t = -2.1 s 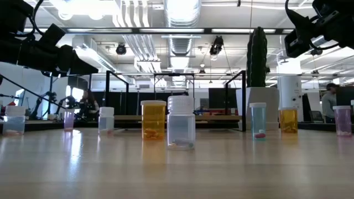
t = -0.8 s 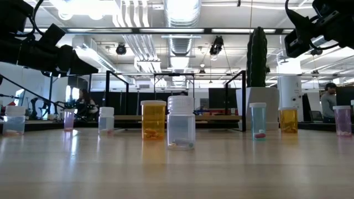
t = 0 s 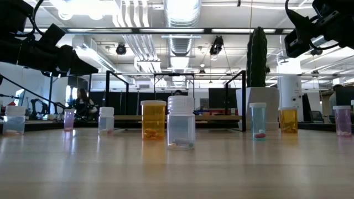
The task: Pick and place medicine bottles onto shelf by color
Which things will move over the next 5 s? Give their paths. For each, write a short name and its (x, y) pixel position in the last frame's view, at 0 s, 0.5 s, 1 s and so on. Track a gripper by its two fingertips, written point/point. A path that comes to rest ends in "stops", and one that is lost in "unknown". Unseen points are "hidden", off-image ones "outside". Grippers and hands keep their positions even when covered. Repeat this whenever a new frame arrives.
clear bottle with white cap: (106, 121) (106, 121) (106, 121) (106, 121) (106, 121) (106, 121) (106, 121) (106, 121) (107, 121) (118, 115) (163, 82)
robot's left gripper: (91, 76)/(98, 77) (91, 76)/(98, 77) (91, 76)/(98, 76) (101, 67)/(100, 55) (104, 63)/(99, 49) (101, 62)/(97, 58) (94, 115)/(94, 115) (89, 122)/(89, 123) (107, 107)/(110, 108) (114, 114)/(115, 115) (168, 75)/(171, 73)
robot's right gripper: (301, 5)/(283, 23) (301, 5)/(283, 22) (301, 5)/(283, 22) (301, 5)/(283, 22) (291, 12)/(276, 28) (270, 54)/(269, 55) (263, 66)/(263, 66) stops

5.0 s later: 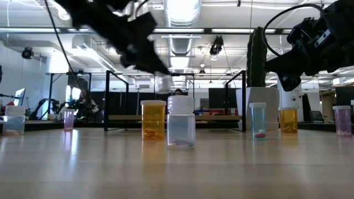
clear bottle with white cap: (163, 82) (180, 84) (179, 91) (174, 100) (170, 107) stops
robot's left gripper: (168, 75)/(171, 73) (183, 78)/(188, 77) (173, 94)/(178, 93) (168, 103)/(174, 102) (166, 105)/(172, 104) (165, 105)/(174, 105) (165, 102)/(178, 101) (172, 76)/(184, 75) (199, 65)/(209, 63) (180, 59)/(183, 49) (133, 96)/(137, 89)

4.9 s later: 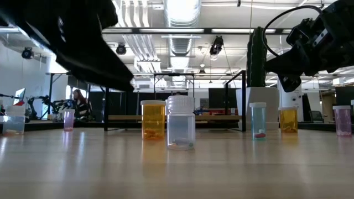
amber pill bottle: (153, 120) (153, 120) (153, 120) (165, 107) (189, 85) (204, 82) (203, 99) (201, 104) (200, 106) stops
robot's left gripper: (133, 91)/(133, 80) (143, 106)/(155, 104) (152, 111)/(166, 109) (156, 110)/(165, 109) (199, 67)/(209, 64) (203, 78)/(212, 77) (200, 96)/(208, 96) (199, 100)/(207, 99) (197, 103)/(205, 102) (195, 102)/(204, 102) (194, 100)/(206, 100)

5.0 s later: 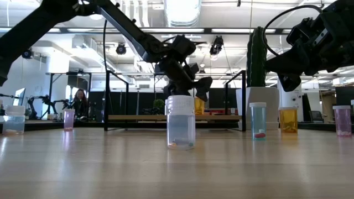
teal pill bottle: (258, 121) (258, 121) (258, 121) (258, 121) (258, 121) (254, 121) (243, 114) (205, 86) (212, 99) (215, 106) (215, 106)
robot's left gripper: (194, 100)/(206, 100) (186, 76)/(197, 76) (182, 67)/(192, 69) (166, 80)/(173, 78) (161, 87)/(167, 86) (160, 88)/(167, 86) (159, 90)/(165, 89) (159, 89)/(166, 88) stops
robot's right gripper: (262, 66)/(262, 66) (263, 68)/(263, 68) (265, 74)/(265, 74) (264, 58)/(264, 58) (274, 94)/(266, 96) (255, 120)/(245, 119) (247, 113)/(242, 113) (202, 82)/(202, 83) (209, 97)/(211, 97) (212, 104)/(214, 103) (210, 102)/(213, 102)

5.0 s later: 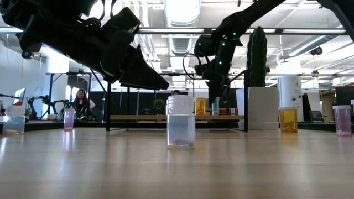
clear bottle with white cap: (181, 123) (181, 123) (181, 123) (181, 123) (181, 123) (179, 108) (169, 88) (154, 93) (146, 102) (146, 107) (146, 107)
robot's left gripper: (160, 88)/(167, 86) (160, 88)/(167, 87) (163, 83)/(170, 80) (158, 94)/(150, 87) (189, 108)/(193, 105) (188, 104)/(191, 102) (172, 69)/(179, 68) (150, 87)/(157, 87) (145, 99)/(152, 100) (144, 103)/(151, 103) (142, 102)/(154, 103)
robot's right gripper: (210, 102)/(213, 102) (200, 79)/(203, 80) (203, 44)/(201, 48) (261, 49)/(251, 57) (263, 43)/(252, 52) (263, 45)/(252, 53) (262, 47)/(252, 55) stops

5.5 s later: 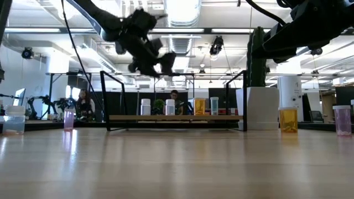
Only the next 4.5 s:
pink pill bottle: hidden hidden hidden hidden hidden hidden (0, 58) (100, 68) (141, 91) (138, 100)
robot's left gripper: (162, 76)/(174, 75) (179, 15)/outside (52, 49)/(40, 23) outside outside outside outside (113, 63)/(113, 59) (137, 89)/(138, 89) (137, 96)/(138, 97)

